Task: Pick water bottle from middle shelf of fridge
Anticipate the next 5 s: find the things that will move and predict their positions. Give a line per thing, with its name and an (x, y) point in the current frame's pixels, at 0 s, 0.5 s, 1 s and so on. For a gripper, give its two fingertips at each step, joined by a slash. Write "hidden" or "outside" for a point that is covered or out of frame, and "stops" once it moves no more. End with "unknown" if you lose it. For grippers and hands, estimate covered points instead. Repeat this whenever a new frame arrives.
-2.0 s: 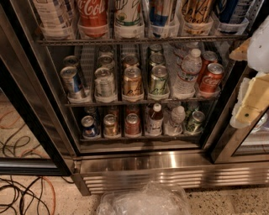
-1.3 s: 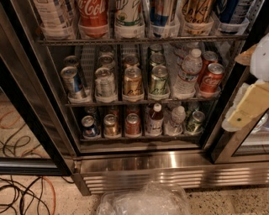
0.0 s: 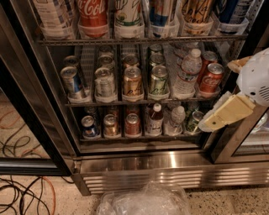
robot gripper with yellow fingers: (201, 127)/(229, 65) (192, 127)/(225, 69) (183, 127)/(222, 74) (178, 126)/(223, 79) (172, 126)/(221, 84) (165, 127)/(217, 90) (161, 128)/(216, 96) (160, 126)/(215, 96) (164, 121)/(223, 96) (169, 118)/(229, 97) (166, 122)/(226, 101)

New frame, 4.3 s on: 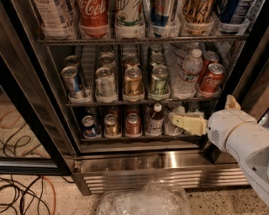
robot gripper with yellow fingers: (170, 116)/(230, 96) (167, 120)/(227, 100) (164, 124)/(224, 103) (162, 127)/(222, 106) (159, 128)/(218, 105) (154, 125)/(214, 106) (153, 120)/(212, 104) (152, 114)/(212, 101) (152, 110)/(211, 98) (152, 106)/(211, 96) (153, 100)/(212, 91)

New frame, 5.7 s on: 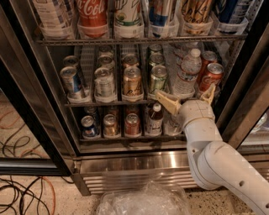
robot gripper with yellow fingers: (156, 92)/(214, 84) (157, 90)/(211, 84) (162, 87)/(203, 82) (166, 83)/(199, 80) (169, 78)/(201, 77) (170, 76)/(202, 76) (171, 73)/(202, 73) (173, 73)/(201, 74) (175, 73)/(199, 74) stops

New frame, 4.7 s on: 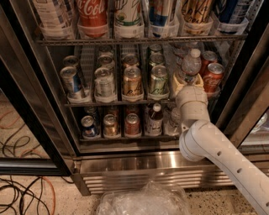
clear water bottle with white cap: (188, 73) (188, 73) (188, 71) (188, 68) (187, 65) (190, 66) (195, 69) (198, 72) (206, 74) (212, 81) (209, 81)
robot gripper with yellow fingers: (175, 73)/(198, 74) (175, 73)/(198, 74) (175, 71)/(198, 72) (174, 68)/(198, 69) (174, 65)/(199, 66) (176, 66)/(201, 67) (180, 70)/(206, 70) (184, 75)/(211, 72) (191, 77)/(219, 71) (197, 84)/(224, 79) (194, 86)/(222, 80)

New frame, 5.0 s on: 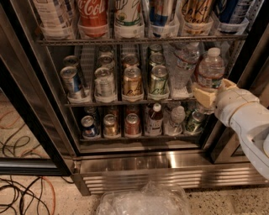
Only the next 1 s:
clear water bottle with white cap: (209, 81) (199, 88) (188, 94)
robot gripper with yellow fingers: (194, 86)/(222, 80) (183, 94)/(212, 84) (172, 103)/(203, 88)

